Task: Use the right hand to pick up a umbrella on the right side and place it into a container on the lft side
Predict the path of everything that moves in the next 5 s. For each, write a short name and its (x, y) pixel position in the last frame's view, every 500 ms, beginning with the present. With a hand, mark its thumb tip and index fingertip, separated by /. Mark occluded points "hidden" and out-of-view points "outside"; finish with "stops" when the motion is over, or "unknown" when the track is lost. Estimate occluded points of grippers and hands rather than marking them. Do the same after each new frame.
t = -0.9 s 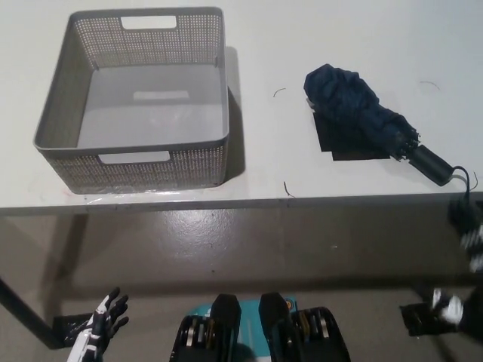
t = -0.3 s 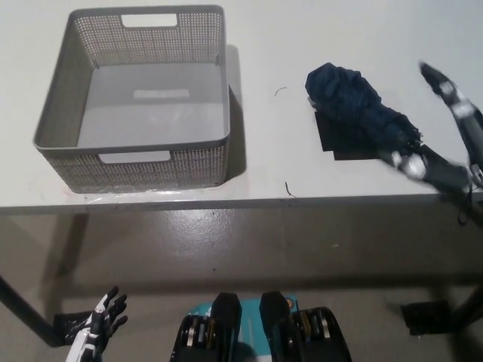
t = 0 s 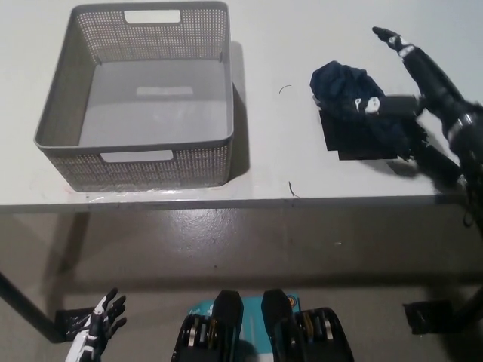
dark blue folded umbrella: (371, 121) (371, 121) (371, 121) (367, 121) (378, 116) (351, 37) hidden (118, 64) (145, 75) (169, 87) (164, 87)
left robot hand: (69, 332)/(115, 289) (68, 332)/(112, 291) (66, 332)/(110, 290) (66, 330)/(115, 280) (68, 328)/(114, 279) (67, 328)/(113, 280) (66, 329)/(112, 282) (66, 330)/(114, 285) (69, 328)/(120, 281) (73, 325)/(125, 276) (73, 326)/(127, 276)
right robot hand: (344, 106)/(374, 29) (360, 116)/(392, 65) (353, 139)/(387, 94) (340, 143)/(372, 103) (367, 129)/(388, 102) (336, 49)/(360, 22) outside (113, 78)/(138, 45) (133, 86)/(161, 42) (165, 64)/(203, 23) (183, 19)/(230, 0)

